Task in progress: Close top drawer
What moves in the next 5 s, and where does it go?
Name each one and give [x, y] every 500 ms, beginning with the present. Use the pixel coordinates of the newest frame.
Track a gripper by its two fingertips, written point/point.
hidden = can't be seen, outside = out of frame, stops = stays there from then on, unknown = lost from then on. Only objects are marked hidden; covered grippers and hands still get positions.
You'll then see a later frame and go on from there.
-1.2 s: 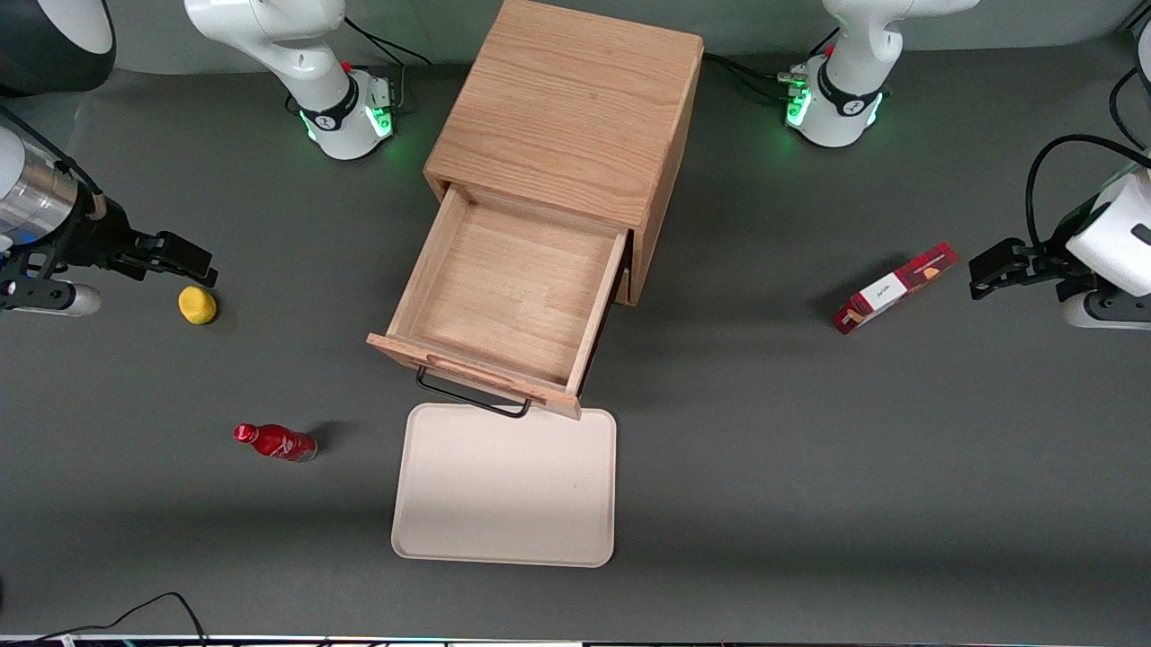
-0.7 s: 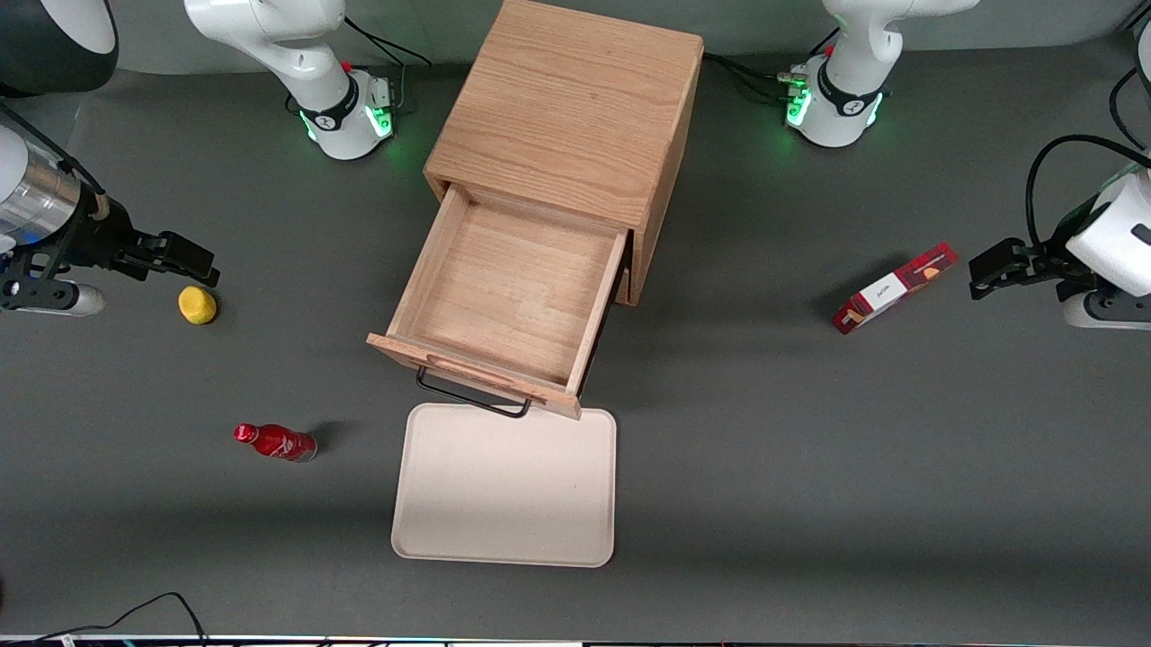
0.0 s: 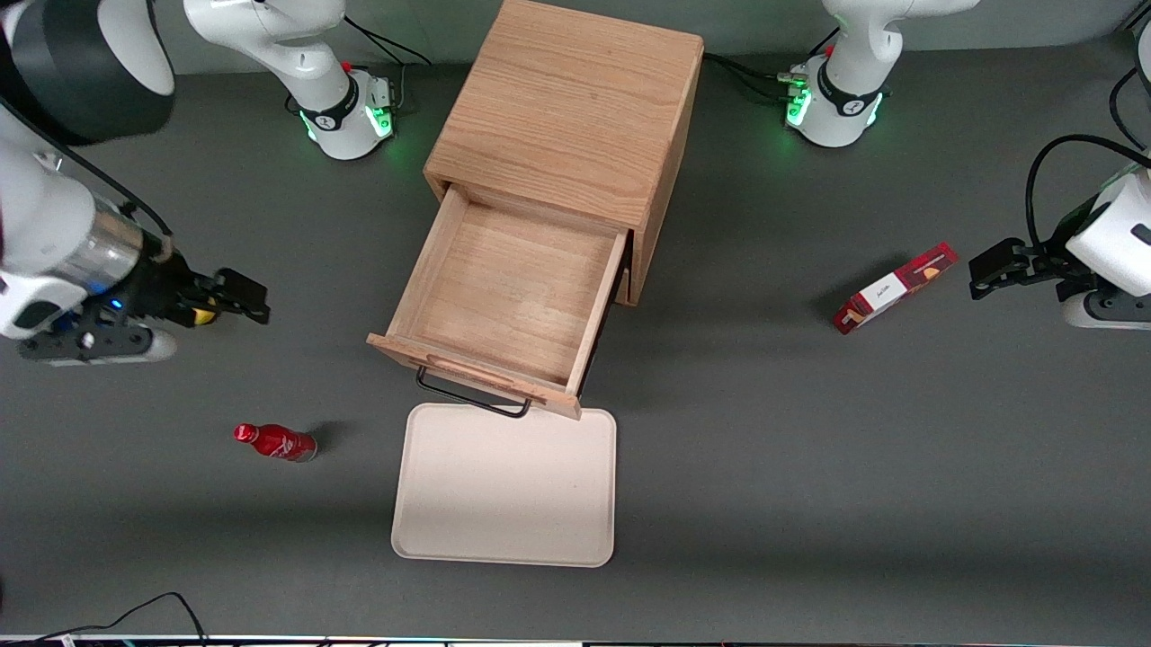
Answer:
wooden top drawer: [509, 298] [509, 298] [509, 298] [509, 298] [509, 298] [511, 293] [517, 278] [523, 260] [531, 238] [537, 220] [544, 202]
gripper: [202, 325]/[270, 321] [269, 413]/[332, 380] [378, 436]/[425, 393] [402, 434]/[444, 388] [421, 428]/[460, 383] [428, 427]/[465, 383] [439, 418]/[475, 374] [452, 397]/[486, 351] [462, 371]/[495, 324] [471, 354]/[502, 307] [478, 333]/[507, 285]

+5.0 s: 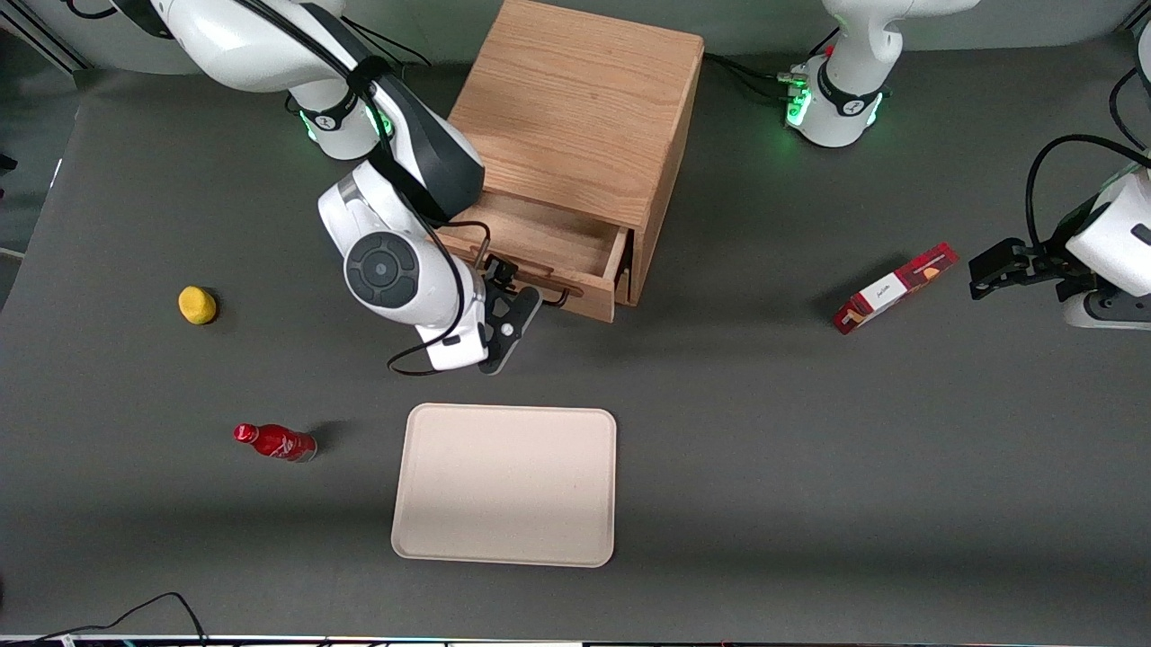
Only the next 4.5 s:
wooden top drawer: [543, 203] [549, 187] [554, 171] [558, 160] stops
gripper: [477, 335]/[507, 287] [486, 315]/[514, 267] [492, 302]/[519, 253] [500, 286]/[527, 238] [503, 282]/[530, 233] [497, 275]/[525, 225] [483, 264]/[513, 212] [398, 295]/[442, 248] [243, 306]/[304, 277] [152, 277]/[218, 273]

